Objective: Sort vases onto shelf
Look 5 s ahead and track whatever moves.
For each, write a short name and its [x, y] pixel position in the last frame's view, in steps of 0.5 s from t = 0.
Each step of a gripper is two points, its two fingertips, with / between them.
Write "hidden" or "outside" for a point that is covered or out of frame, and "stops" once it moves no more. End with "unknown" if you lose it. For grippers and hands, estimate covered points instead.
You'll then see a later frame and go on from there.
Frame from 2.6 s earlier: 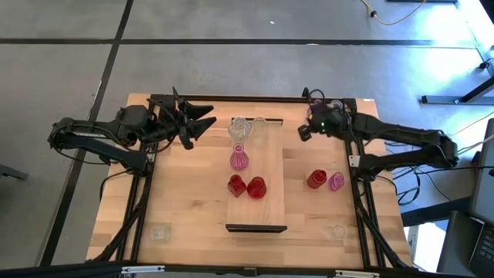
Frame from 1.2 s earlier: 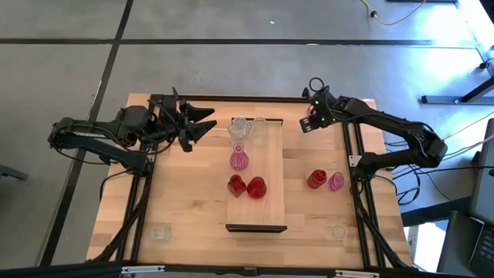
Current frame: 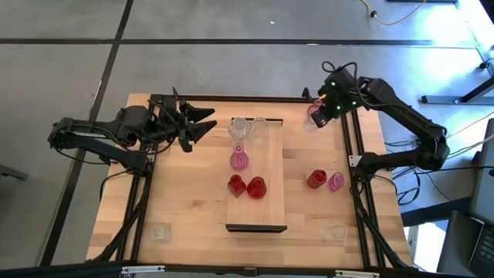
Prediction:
small clear glass vase: [312, 124] [295, 134] [281, 137] [275, 137] [272, 138] [270, 143] [266, 149] [265, 151] stops
robot's right gripper: [316, 116]/[316, 116] [300, 126]/[300, 126] [282, 128]/[282, 128] [277, 128]/[277, 128] [276, 130]/[276, 130] [277, 127]/[277, 127] [276, 129]/[277, 128] [275, 141]/[279, 136] [270, 142]/[273, 138] [271, 145]/[273, 143] [274, 146]/[274, 146]

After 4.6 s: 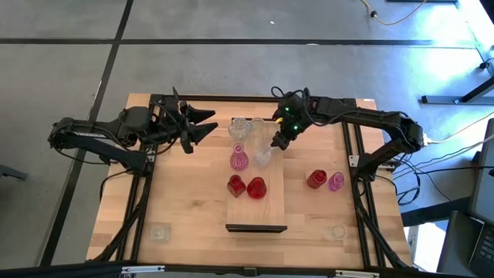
small clear glass vase: [263, 155] [264, 154] [267, 143] [279, 144] [288, 146] [292, 145] [289, 139] [290, 136] stops
robot's right gripper: [271, 145]/[273, 144] [277, 146]/[277, 146] [283, 143]/[283, 143] [290, 136]/[290, 136] [293, 127]/[293, 127] [295, 136]/[295, 136] [290, 134]/[294, 130] [289, 132]/[292, 128] [286, 136]/[292, 128] [279, 138]/[283, 133] [287, 145]/[290, 140]

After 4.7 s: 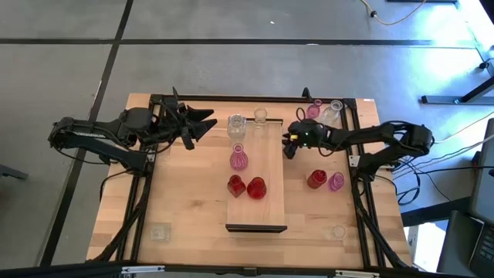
small clear glass vase: [290, 137] [295, 136] [298, 135] [297, 136] [294, 137] [292, 138] [297, 138] [303, 143] [298, 132] [297, 126] [301, 124]
robot's left gripper: [214, 111]/[217, 120] [214, 111]/[217, 120] [215, 113]/[218, 122] [224, 119]/[228, 128] [225, 122]/[228, 132] [225, 122]/[228, 132] [225, 123]/[228, 133] [225, 123]/[228, 133] [225, 124]/[228, 135] [223, 119]/[227, 129] [221, 117]/[227, 126]
robot's right gripper: [281, 142]/[284, 138] [290, 144]/[293, 140] [299, 146]/[303, 143] [295, 148]/[302, 146] [291, 147]/[297, 147] [290, 150]/[293, 149] [301, 147]/[303, 146] [313, 153]/[314, 151] [306, 141]/[307, 139] [305, 136]/[305, 135] [302, 132]/[304, 131]

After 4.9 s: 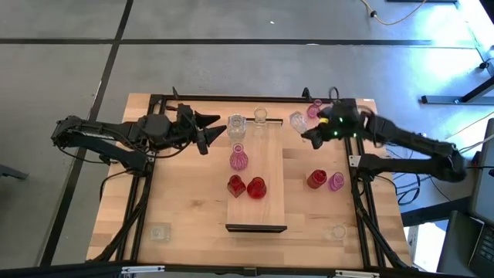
small clear glass vase: [299, 124] [307, 124] [307, 128] [300, 127] [302, 133] [308, 155] [309, 171] [308, 176] [306, 181] [305, 187] [303, 192]
red cylindrical glass vase: [316, 179] [316, 179] [316, 179] [316, 179] [316, 179] [317, 181] [318, 183] [319, 186] [319, 189] [320, 193] [320, 198]
robot's right gripper: [303, 134]/[304, 133] [308, 132]/[309, 131] [307, 137]/[308, 136] [300, 137]/[300, 137] [301, 132]/[301, 134] [303, 160]/[304, 162] [310, 173]/[311, 175] [309, 177]/[311, 179] [310, 185]/[312, 186] [300, 194]/[303, 195] [297, 193]/[302, 197]

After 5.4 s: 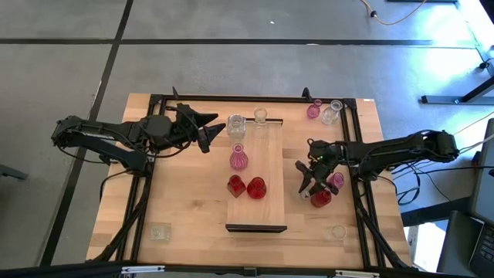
robot's right gripper: [299, 193]/[304, 197] [301, 196]/[306, 199] [308, 200]/[314, 203] [307, 200]/[313, 202] [303, 196]/[309, 200] [296, 189]/[307, 198] [302, 182]/[315, 187] [301, 176]/[311, 173] [298, 187]/[309, 183] [303, 190]/[313, 186] [307, 191]/[313, 187]

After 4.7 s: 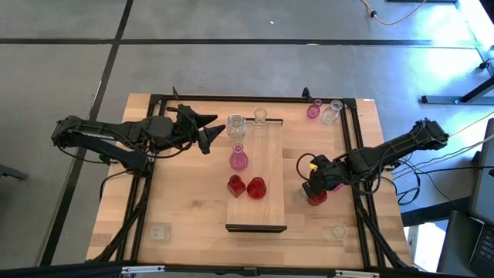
small clear glass vase: [302, 195] [302, 195] [301, 195] [300, 184] [304, 162] [295, 151] [286, 147] [280, 151] [277, 152] stops
robot's right gripper: [309, 190]/[318, 186] [305, 192]/[312, 188] [301, 197]/[305, 193] [300, 184]/[300, 183] [308, 161]/[308, 161] [300, 145]/[300, 144] [292, 139]/[292, 139] [287, 145]/[287, 145] [280, 144]/[281, 143] [277, 146]/[277, 144] [273, 146]/[276, 141]

